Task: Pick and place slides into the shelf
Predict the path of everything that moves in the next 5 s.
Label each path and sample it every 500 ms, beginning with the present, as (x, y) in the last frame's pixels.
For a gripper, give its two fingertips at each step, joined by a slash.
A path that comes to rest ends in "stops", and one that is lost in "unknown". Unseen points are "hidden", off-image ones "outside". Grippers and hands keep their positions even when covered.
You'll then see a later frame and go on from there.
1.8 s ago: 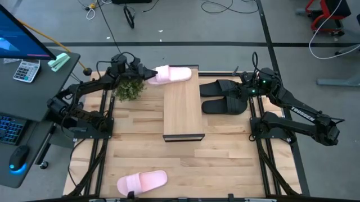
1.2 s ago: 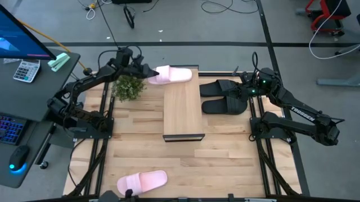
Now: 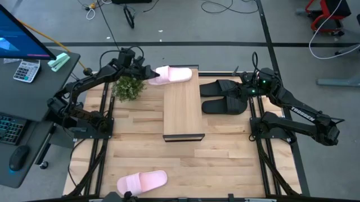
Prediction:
robot's left gripper: (156, 77)/(160, 75) (156, 76)/(159, 75) (155, 77)/(158, 75) (153, 74)/(156, 73) (162, 65)/(164, 65) (174, 97)/(178, 99) (169, 123)/(175, 125) (159, 151)/(164, 151) (142, 170)/(149, 170) (157, 175)/(162, 177) (139, 182)/(145, 184)
robot's right gripper: (221, 93)/(221, 93) (221, 93)/(221, 93) (221, 93)/(221, 93) (221, 93)/(221, 93) (222, 93)/(221, 93) (222, 93)/(221, 93) (223, 99)/(223, 99) (225, 106)/(225, 106) stops

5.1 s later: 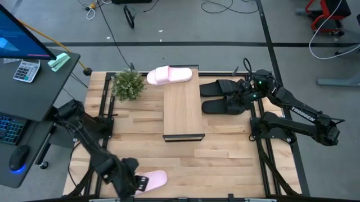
pink slide sandal: (142, 183) (142, 183) (142, 183) (142, 183) (142, 183) (144, 182) (151, 178) (157, 175) (161, 171) (167, 168) (173, 171)
robot's left gripper: (134, 185)/(140, 186) (131, 180)/(137, 182) (121, 178)/(127, 180) (125, 187)/(131, 190) (126, 189)/(132, 191) (133, 189)/(138, 191) (138, 185)/(143, 187) (144, 180)/(149, 182) (150, 174)/(153, 175) (156, 168)/(158, 168) (165, 169)/(166, 169)

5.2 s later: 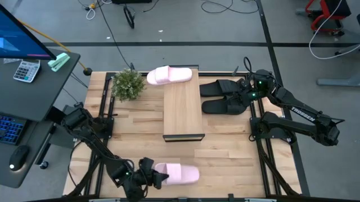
pink slide sandal: (175, 174) (179, 165) (182, 147) (183, 122) (180, 101) (180, 87) (190, 77) (185, 86) (172, 91) (168, 92) (167, 90)
robot's left gripper: (168, 176)/(169, 176) (171, 167)/(171, 167) (168, 151)/(168, 151) (175, 124)/(175, 124) (173, 101)/(173, 101) (170, 84)/(170, 84) (176, 77)/(176, 77) (170, 86)/(170, 86) (161, 89)/(161, 89) (158, 92)/(158, 92) (157, 89)/(157, 89)

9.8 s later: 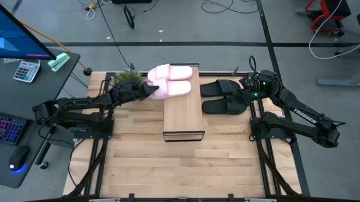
robot's left gripper: (158, 88)/(159, 87) (158, 88)/(160, 86) (158, 88)/(160, 86) (158, 90)/(160, 88) (156, 90)/(157, 88) (150, 91)/(152, 89) (142, 92)/(144, 91) (145, 95)/(145, 95) (145, 93)/(145, 93) (158, 98)/(158, 98) (162, 97)/(162, 97)
robot's right gripper: (224, 101)/(224, 100) (224, 101)/(224, 100) (224, 101)/(224, 100) (224, 101)/(224, 100) (224, 101)/(224, 100) (224, 101)/(224, 100) (224, 101)/(224, 100) (224, 101)/(224, 100) (227, 95)/(227, 95) (241, 96)/(242, 96) (241, 95)/(241, 95)

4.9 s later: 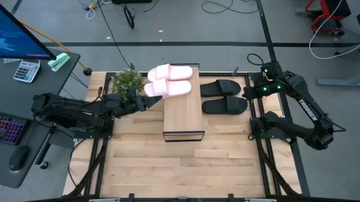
black slide sandal: (219, 89) (219, 89) (219, 89) (219, 89) (219, 89) (219, 89) (219, 89) (219, 89) (217, 89) (214, 89) (212, 89)
robot's right gripper: (242, 96)/(242, 96) (238, 94)/(239, 94) (238, 90)/(238, 90) (232, 87)/(235, 87) (228, 86)/(233, 88) (228, 86)/(233, 88) (230, 85)/(236, 87) (228, 86)/(234, 88) (219, 88)/(224, 89) stops

